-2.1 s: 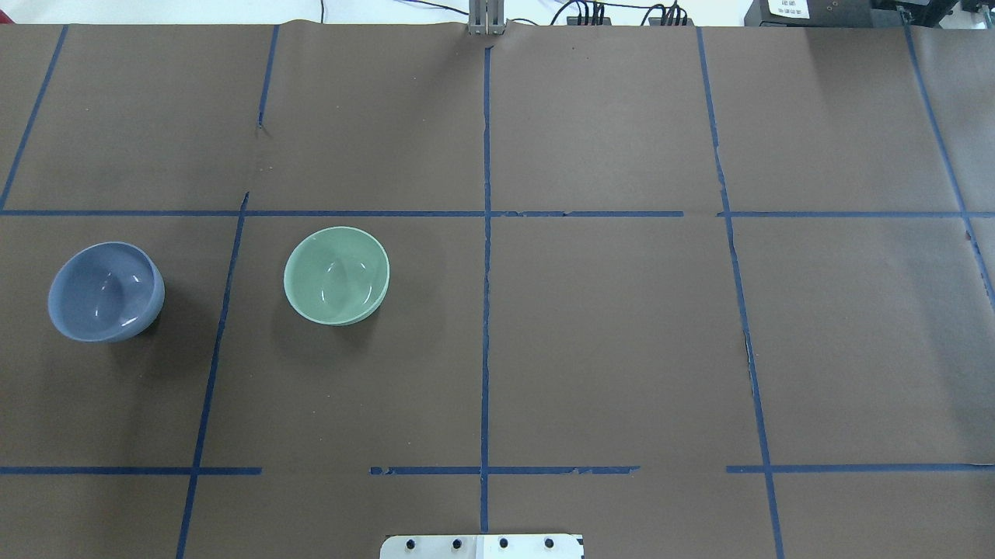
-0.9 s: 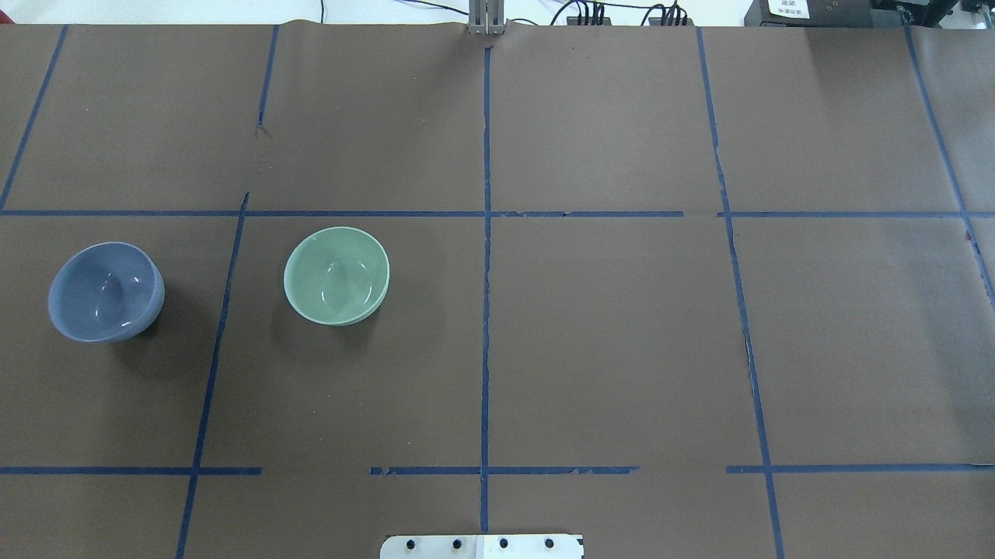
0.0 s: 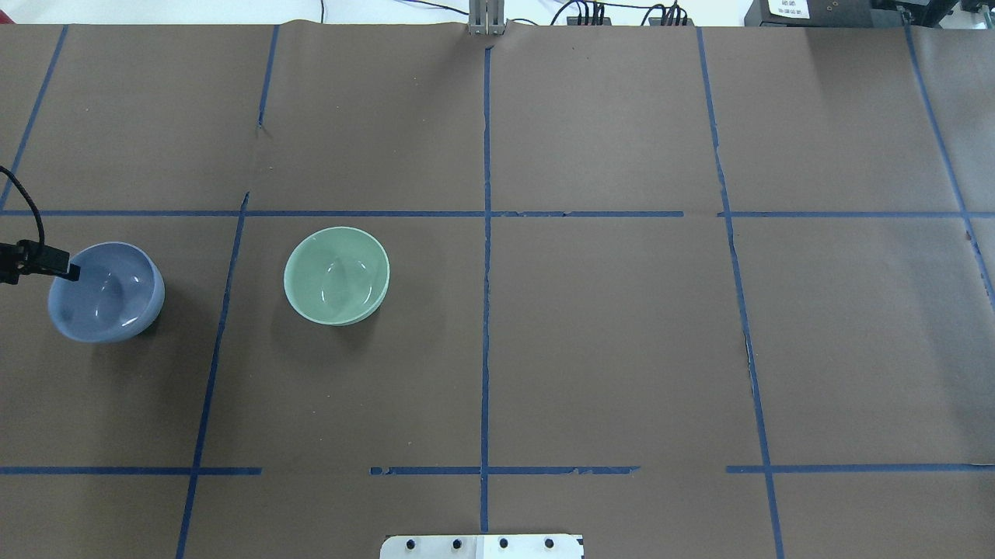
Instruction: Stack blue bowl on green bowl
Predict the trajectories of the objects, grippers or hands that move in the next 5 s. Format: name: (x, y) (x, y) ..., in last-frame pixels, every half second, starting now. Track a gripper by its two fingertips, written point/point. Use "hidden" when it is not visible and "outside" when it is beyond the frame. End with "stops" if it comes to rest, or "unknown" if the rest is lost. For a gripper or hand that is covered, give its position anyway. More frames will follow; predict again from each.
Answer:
blue bowl: (106, 292) (108, 290) (111, 288) (104, 263) (86, 207) (154, 200) (293, 241) (322, 244) (330, 261) (334, 269) (334, 269)
black robot gripper: (78, 273)/(17, 279) (76, 279)/(33, 284) (74, 285)/(50, 288) (62, 266)/(47, 268) (36, 213)/(20, 216) (102, 210)/(87, 213) (247, 255)/(236, 258) (280, 258)/(269, 260) (289, 256)/(263, 263) (291, 239)/(237, 251) (188, 195)/(134, 207)

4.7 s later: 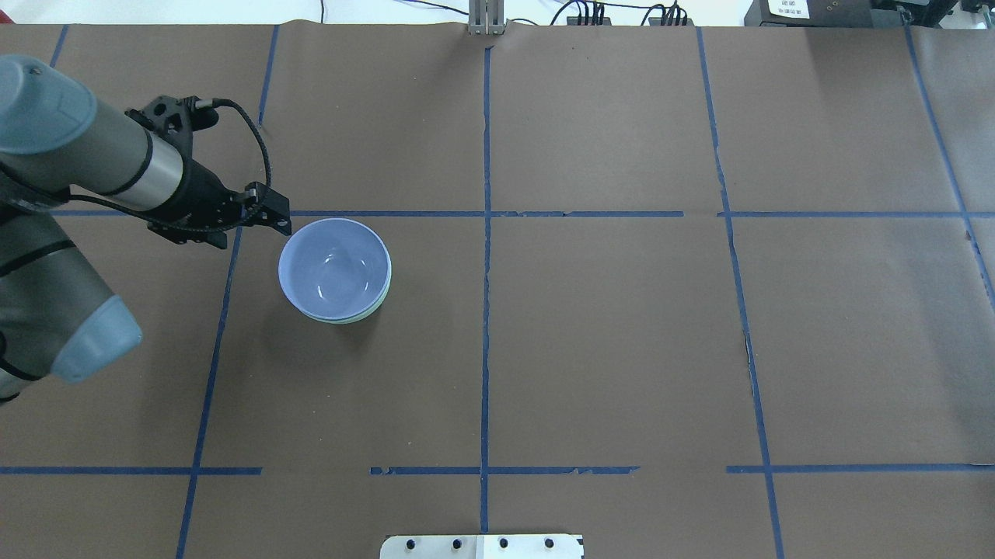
black robot gripper: (289, 230)/(224, 244) (112, 169)/(67, 180) outside outside outside outside outside outside outside outside outside

